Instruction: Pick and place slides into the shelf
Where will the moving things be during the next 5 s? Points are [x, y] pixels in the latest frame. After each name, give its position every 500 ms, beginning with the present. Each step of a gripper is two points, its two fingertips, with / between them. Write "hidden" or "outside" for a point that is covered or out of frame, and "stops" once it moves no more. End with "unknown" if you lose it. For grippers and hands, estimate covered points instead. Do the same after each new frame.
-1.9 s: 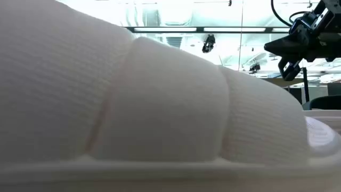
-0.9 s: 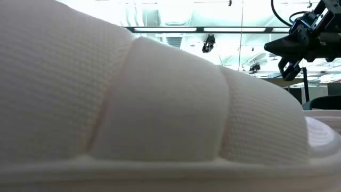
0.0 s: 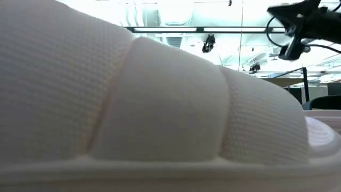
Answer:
black slide sandal: [329, 106] [329, 106] [329, 106] [329, 106] [329, 106] [327, 107] [323, 103] [306, 85] [251, 60] [208, 56] hidden
robot's right gripper: [267, 8]/[267, 8] [240, 7]/[240, 7] [270, 26]/[270, 28] [335, 29]/[322, 31] outside/[339, 80] [336, 102]/[323, 94] [320, 111]/[310, 102] [306, 110]/[306, 110] [224, 38]/[224, 38] [196, 54]/[196, 54] [193, 60]/[193, 60]

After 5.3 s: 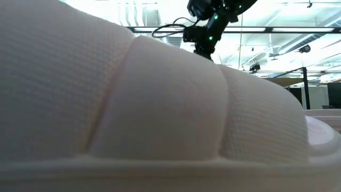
robot's right gripper: [194, 67]/[194, 67] [187, 71]/[187, 71] [190, 70]/[190, 70] [192, 71]/[192, 70] [189, 77]/[190, 75] [187, 73]/[190, 69] [191, 72]/[194, 69] [198, 66]/[200, 65] [200, 71]/[202, 69] [189, 65]/[192, 63] [197, 65]/[200, 63]

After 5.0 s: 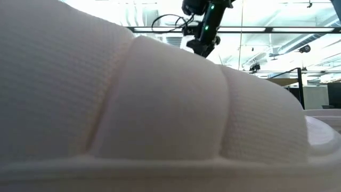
robot's left gripper: [96, 58]/[96, 58] [96, 58]/[96, 58] [96, 58]/[96, 58] [96, 58]/[96, 58] [96, 58]/[96, 58] [96, 58]/[96, 58] [88, 13]/[88, 13] outside outside outside outside
robot's right gripper: [197, 65]/[200, 63] [213, 67]/[214, 67] [205, 81]/[205, 81] [196, 77]/[196, 77] [202, 75]/[202, 75] [205, 52]/[205, 52] outside outside outside [216, 7]/[216, 7] [240, 15]/[240, 15]

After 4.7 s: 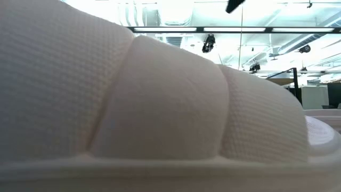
black slide sandal: hidden hidden hidden hidden hidden hidden hidden [121, 5] [182, 7] [202, 36] [215, 53]
robot's left gripper: outside outside outside outside outside outside outside outside outside [198, 29]/[198, 29] [205, 56]/[205, 56]
robot's right gripper: [230, 13]/[230, 13] [241, 17]/[241, 17] [251, 23]/[250, 23] [272, 26]/[269, 23] [287, 49]/[285, 44] [285, 47]/[284, 43] [285, 46]/[284, 43] outside/[272, 0] outside outside outside

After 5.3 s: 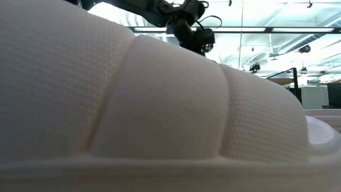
robot's left gripper: [199, 62]/[199, 62] [198, 63]/[199, 65] [196, 58]/[199, 61] [199, 56]/[202, 60] [192, 43]/[195, 47] [160, 13]/[164, 10] [140, 25]/[142, 23] [138, 32]/[140, 30] [138, 32]/[140, 30] [138, 32]/[140, 30] [143, 27]/[145, 25]
robot's right gripper: outside outside outside outside outside [260, 34]/[262, 35] [243, 70]/[243, 70] [226, 81]/[226, 81] [217, 82]/[217, 82] [223, 78]/[223, 78] [235, 46]/[235, 46]

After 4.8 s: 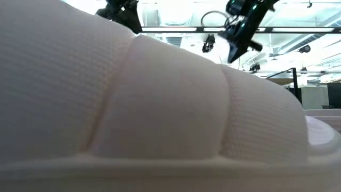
robot's left gripper: [138, 31]/[140, 30] [139, 22]/[140, 20] [128, 25]/[130, 23] [82, 44]/[82, 43] outside outside outside outside outside [182, 6]/[182, 6] [197, 33]/[197, 33]
robot's right gripper: [229, 63]/[229, 63] [241, 29]/[241, 29] [244, 31]/[244, 31] [248, 27]/[248, 27] [249, 31]/[249, 31] [249, 31]/[249, 31] [249, 31]/[249, 31] [250, 32]/[250, 32] [251, 17]/[251, 17] outside outside

